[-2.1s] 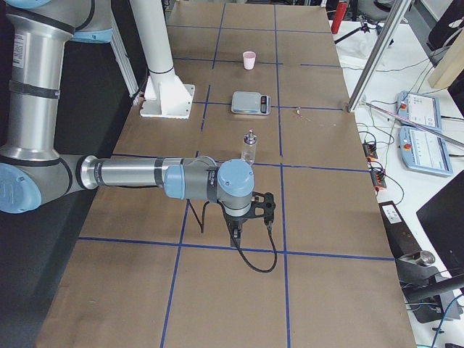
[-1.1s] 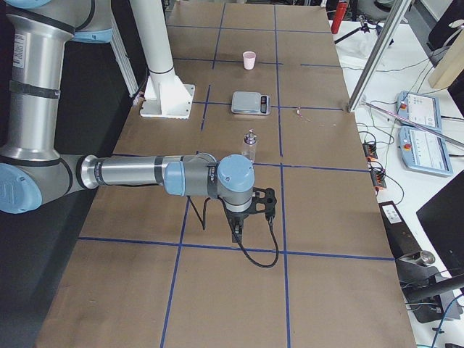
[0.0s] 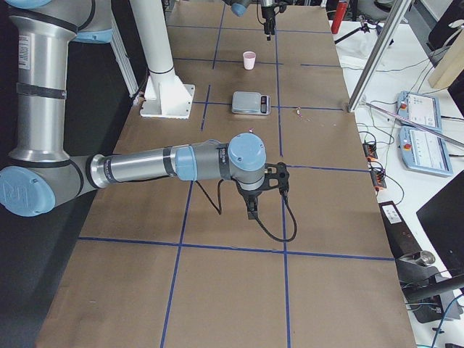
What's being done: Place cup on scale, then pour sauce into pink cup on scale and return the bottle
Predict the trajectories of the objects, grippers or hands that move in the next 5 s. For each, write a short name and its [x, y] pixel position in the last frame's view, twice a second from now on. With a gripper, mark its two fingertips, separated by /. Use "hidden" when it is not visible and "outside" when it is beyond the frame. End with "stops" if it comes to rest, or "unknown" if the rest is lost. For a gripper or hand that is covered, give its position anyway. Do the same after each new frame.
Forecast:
pink cup: [249, 60] [249, 60] [249, 60] [249, 60] [249, 60] [249, 60] [251, 61] [253, 61] [256, 61] [254, 72] [251, 88]
robot's left gripper: [272, 37]/[268, 42] [262, 38]/[260, 44] [253, 43]/[252, 49] [249, 47]/[249, 53] [248, 51]/[248, 56] [249, 53]/[249, 57] [248, 56]/[248, 58] [248, 54]/[248, 54] [252, 53]/[252, 53] [253, 68]/[253, 69] [248, 83]/[248, 83]

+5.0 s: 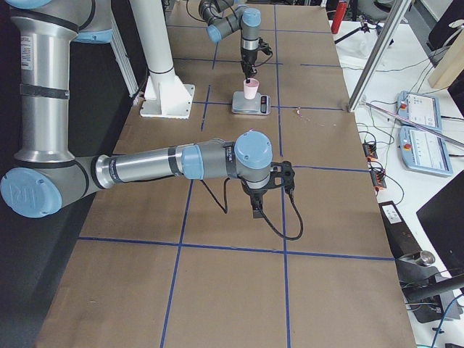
robot's left gripper: [248, 83]/[248, 83] [248, 87]/[248, 87] [246, 86]/[248, 88] [245, 75]/[250, 82] [254, 60]/[259, 66] [266, 42]/[269, 47] [273, 26]/[273, 33] [276, 11]/[271, 19] outside/[273, 8] stops
robot's right gripper: [255, 186]/[257, 212] [255, 186]/[257, 211] [255, 186]/[258, 211] [254, 184]/[257, 209] [240, 141]/[242, 164] [234, 112]/[231, 132] [230, 116]/[226, 134] [230, 124]/[227, 140] [237, 130]/[235, 145] [246, 133]/[244, 147] [250, 137]/[248, 151]

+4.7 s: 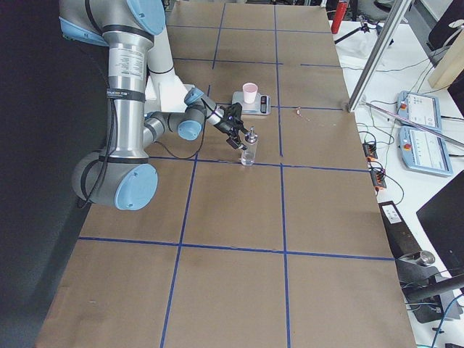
clear glass bottle with metal spout: [249, 149] [249, 148] [250, 148] [251, 146] [253, 144] [255, 141] [260, 126] [263, 114] [261, 110] [259, 106] [256, 102]
robot's left gripper: outside/[274, 6] outside/[274, 6] outside/[275, 6] outside/[275, 6] outside/[275, 5] outside/[275, 5] outside/[273, 2] outside outside stops
robot's right gripper: [248, 135]/[246, 149] [251, 140]/[249, 153] [251, 143]/[250, 157] [252, 144]/[251, 157] [254, 145]/[254, 156] [258, 141]/[259, 150] [264, 130]/[266, 136] [267, 114]/[271, 118] [265, 112]/[270, 112] [260, 110]/[265, 108] [257, 107]/[262, 101]

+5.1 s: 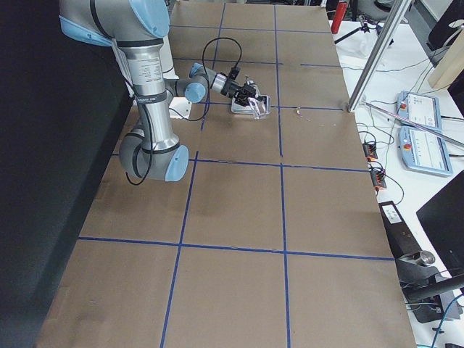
clear glass bottle with metal spout: [255, 101] [258, 98] [260, 96] [262, 94] [263, 93] [264, 92] [263, 92] [261, 91] [260, 91] [263, 92] [266, 93]
robot's right gripper: [257, 106]/[262, 101] [260, 104]/[264, 95] [263, 102]/[267, 91] [265, 100]/[269, 88] [266, 99]/[269, 86] [267, 98]/[270, 85] [266, 98]/[270, 86] [265, 101]/[269, 90] [262, 96]/[266, 88] [258, 89]/[262, 87] [260, 85]/[263, 89]

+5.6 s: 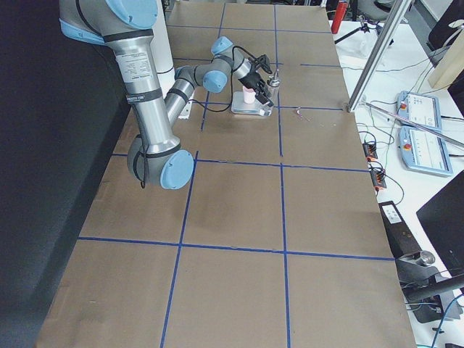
clear glass bottle with metal spout: [270, 95] [267, 110] [263, 125] [260, 140] [257, 144] [255, 146] [254, 146] stops
robot's right gripper: [271, 98]/[272, 106] [269, 120]/[268, 130] [272, 137]/[271, 147] [263, 141]/[262, 151] [259, 145]/[258, 155] [257, 146]/[256, 156] [257, 148]/[255, 158] [256, 148]/[254, 158] [256, 147]/[254, 158] [255, 144]/[252, 158] [251, 142]/[249, 156]

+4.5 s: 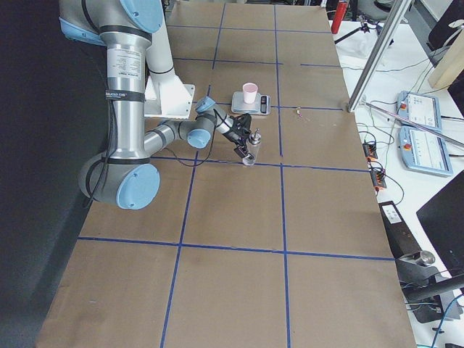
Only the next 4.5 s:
robot's right gripper: [255, 144]/[252, 158] [252, 142]/[250, 156] [243, 142]/[240, 156] [223, 134]/[220, 149] [202, 116]/[198, 131] [211, 98]/[205, 115] [246, 89]/[237, 109] [284, 124]/[274, 146] [273, 188]/[272, 212] [251, 216]/[254, 241]

